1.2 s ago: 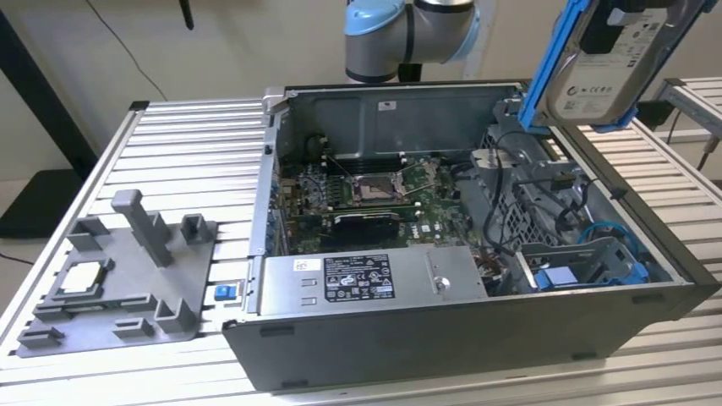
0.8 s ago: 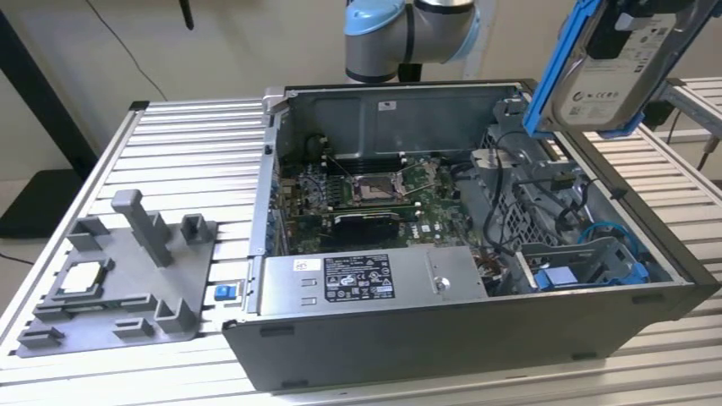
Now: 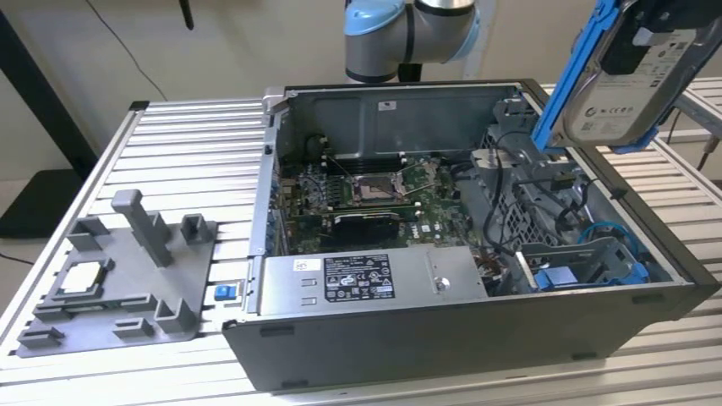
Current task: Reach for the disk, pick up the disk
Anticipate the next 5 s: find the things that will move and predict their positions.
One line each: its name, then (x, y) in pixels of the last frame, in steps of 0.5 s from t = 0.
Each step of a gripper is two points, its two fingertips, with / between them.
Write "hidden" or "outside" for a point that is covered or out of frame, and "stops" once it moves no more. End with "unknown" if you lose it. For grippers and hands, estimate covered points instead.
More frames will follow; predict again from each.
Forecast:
hard disk in blue caddy: (630, 65) (633, 79) (637, 93) (641, 106) (646, 118) (647, 128) (645, 139) (640, 150) (636, 163) (634, 177) (627, 185)
gripper: (603, 72)/(603, 72) (608, 80)/(608, 80) (611, 92)/(611, 92) (616, 112)/(616, 112) (624, 125)/(624, 125) (627, 134)/(627, 134) (621, 144)/(621, 144) (615, 154)/(615, 154) (612, 165)/(612, 165) (611, 179)/(611, 179) (604, 189)/(604, 189)

